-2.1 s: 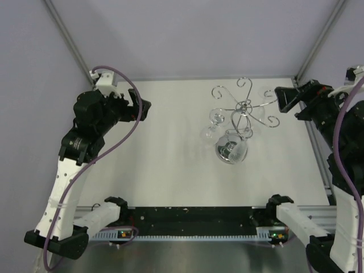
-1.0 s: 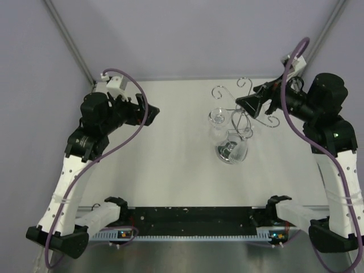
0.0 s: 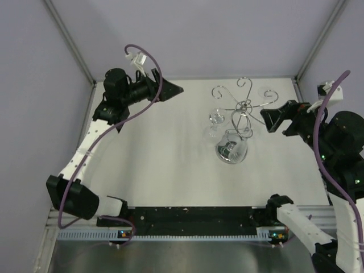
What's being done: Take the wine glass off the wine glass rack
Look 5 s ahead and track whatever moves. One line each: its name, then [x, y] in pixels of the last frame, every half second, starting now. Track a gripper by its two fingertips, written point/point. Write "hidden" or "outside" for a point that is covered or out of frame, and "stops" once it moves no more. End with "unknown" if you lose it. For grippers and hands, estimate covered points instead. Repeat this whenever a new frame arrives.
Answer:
robot's left gripper: [172, 90]/[182, 89] [199, 87]/[203, 80] [211, 86]/[213, 79] [215, 87]/[218, 81] [217, 91]/[219, 86] [217, 90]/[218, 89] [218, 90]/[218, 90] stops
robot's right gripper: [262, 109]/[284, 108] [266, 123]/[286, 127] [271, 122]/[288, 131] [274, 118]/[285, 130] [274, 115]/[284, 127] [273, 113]/[282, 125] [274, 113]/[280, 123] [271, 117]/[274, 123] [272, 120]/[273, 122] [272, 119]/[272, 121] [271, 116]/[271, 118]

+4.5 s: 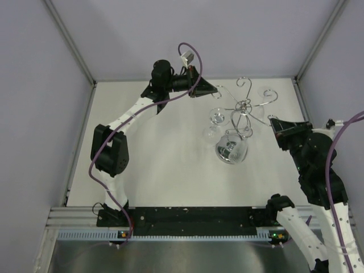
chrome wine glass rack: [241, 121] [239, 119] [238, 118] [237, 115] [234, 111] [222, 109] [208, 108] [204, 111] stops
tall clear flute glass: [241, 146] [240, 145] [240, 143] [238, 141] [236, 137] [226, 135] [215, 134] [213, 136] [213, 137] [214, 138] [216, 138]
round clear wine glass: [214, 126] [213, 126] [212, 126] [211, 124] [209, 120] [200, 121] [189, 123] [184, 128] [184, 130] [187, 129] [187, 130]
clear stemmed glass: [260, 106] [258, 105] [257, 103] [255, 101] [253, 97] [241, 95] [226, 93] [221, 94] stops
robot's left gripper: [217, 90]/[217, 90] [215, 90]/[215, 89] [213, 89]/[213, 89] [213, 88]/[214, 87] [211, 82]/[211, 81] [199, 79]/[199, 79] [181, 85]/[181, 84] [176, 92]/[177, 91] [175, 94]/[175, 93] stops
robot's right gripper: [272, 119]/[272, 121] [271, 116]/[271, 118] [270, 113]/[270, 115] [269, 114]/[270, 116] [266, 111]/[267, 113] [255, 105]/[256, 107] [240, 104]/[241, 106] [236, 105]/[238, 107] [236, 105]/[237, 106] [234, 104]/[236, 107] [232, 102]/[237, 108]

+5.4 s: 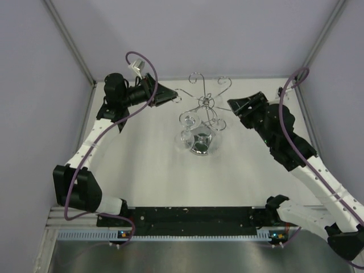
tall clear flute glass: [216, 136] [214, 134] [215, 136] [214, 135] [214, 134] [215, 135] [215, 134] [222, 128] [222, 129] [216, 129] [213, 129]
robot's left gripper: [176, 96]/[177, 93] [173, 97]/[174, 94] [165, 95]/[167, 91] [157, 96]/[160, 93] [155, 114]/[160, 112] [156, 117]/[161, 114] stops
robot's right gripper: [230, 100]/[236, 108] [231, 101]/[239, 110] [238, 103]/[248, 111] [241, 103]/[252, 108] [229, 114]/[237, 118] [225, 116]/[232, 120] [225, 116]/[227, 118] [226, 114]/[227, 115] [228, 117]/[228, 117] [220, 119]/[220, 119] [221, 114]/[221, 115]

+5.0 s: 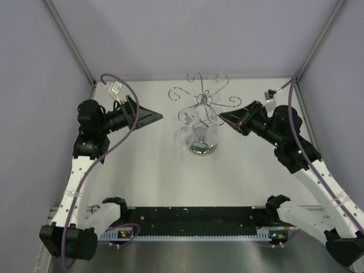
tall clear flute glass: [213, 129] [222, 122] [232, 119] [249, 122] [244, 100] [203, 93] [176, 95] [158, 103] [152, 106] [154, 101] [157, 101]
robot's left gripper: [157, 118]/[162, 115] [158, 118]/[162, 115] [158, 118]/[162, 115] [155, 126]/[159, 126] [157, 132]/[158, 131] [158, 128]/[159, 124] [158, 122]/[158, 119] [159, 120]/[158, 117] [159, 120]/[159, 118] [160, 119]/[160, 119] [161, 121]/[161, 121]
robot's right gripper: [221, 114]/[221, 114] [231, 105]/[231, 105] [241, 109]/[241, 109] [255, 120]/[256, 120] [242, 108]/[243, 107] [198, 125]/[199, 124] [179, 128]/[179, 128] [162, 137]/[162, 136] [155, 138]/[155, 138] [154, 133]/[154, 133] [158, 146]/[161, 130]

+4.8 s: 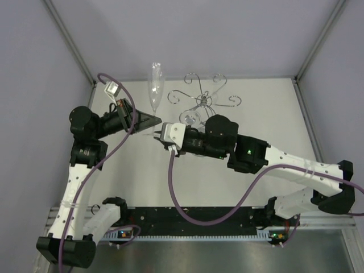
tall clear flute glass: [156, 97] [160, 107] [170, 126] [187, 149] [193, 165] [196, 172] [196, 174] [195, 177] [198, 181] [208, 171] [222, 157]
robot's left gripper: [161, 119]/[161, 119] [163, 127]/[163, 127] [167, 152]/[167, 152] [177, 173]/[177, 174] [180, 188]/[180, 188] [180, 192]/[180, 192] [180, 192]/[179, 193] [179, 192]/[179, 193] [181, 186]/[177, 199] [183, 172]/[183, 186] [173, 151]/[180, 163]
robot's right gripper: [154, 136]/[155, 132] [190, 138]/[197, 121] [206, 134]/[214, 118] [224, 135]/[231, 120] [219, 154]/[223, 141] [213, 166]/[215, 156] [208, 172]/[210, 166] [208, 172]/[209, 171] [213, 178]/[213, 177] [218, 177]/[219, 176] [231, 151]/[232, 151]

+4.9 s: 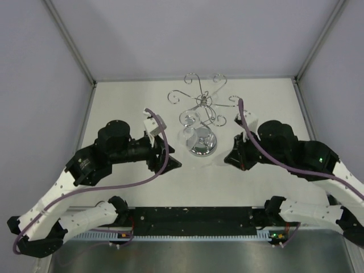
tall clear flute glass: [217, 162] [242, 139] [255, 125] [264, 117] [272, 109] [270, 109] [268, 110] stops
robot's left gripper: [174, 151]/[181, 164] [169, 151]/[177, 164] [170, 153]/[178, 165] [173, 153]/[182, 166] [177, 156]/[185, 169] [178, 159]/[186, 171] [178, 159]/[186, 171] [178, 159]/[186, 171] [179, 159]/[187, 171] [173, 145]/[183, 152] [178, 130]/[189, 131]
robot's right gripper: [226, 158]/[227, 158] [247, 134]/[248, 134] [261, 108]/[262, 108] [267, 101]/[268, 101] [273, 101]/[274, 101] [271, 101]/[272, 102] [270, 101]/[272, 102] [268, 96]/[274, 97] [267, 86]/[276, 87] [262, 91]/[272, 92] [242, 111]/[250, 109]

